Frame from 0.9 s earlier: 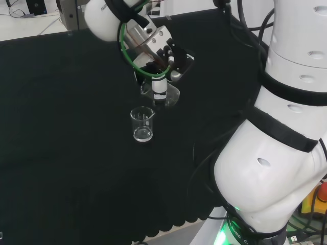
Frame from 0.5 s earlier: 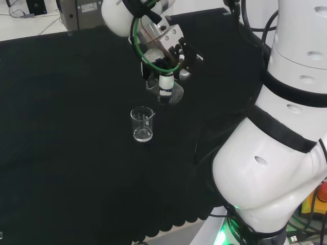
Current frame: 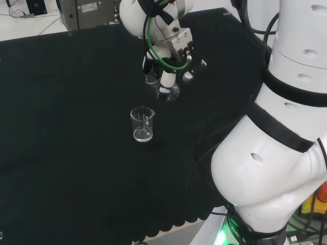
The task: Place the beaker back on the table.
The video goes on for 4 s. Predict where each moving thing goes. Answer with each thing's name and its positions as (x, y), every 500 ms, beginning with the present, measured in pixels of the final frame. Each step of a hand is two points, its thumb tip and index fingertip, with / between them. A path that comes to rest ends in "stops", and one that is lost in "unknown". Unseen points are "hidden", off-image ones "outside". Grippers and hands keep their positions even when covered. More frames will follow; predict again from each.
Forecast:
clear glass beaker: (162, 86) (159, 87) (153, 86) (150, 86) (150, 87) (148, 90) (147, 93) stops
five-fingered robot hand: (162, 97)/(149, 76) (158, 99)/(147, 76) (152, 97)/(143, 75) (148, 97)/(141, 75) (148, 97)/(142, 75) (146, 100)/(141, 77) (143, 102)/(137, 78) (143, 96)/(136, 71) (145, 86)/(137, 60)

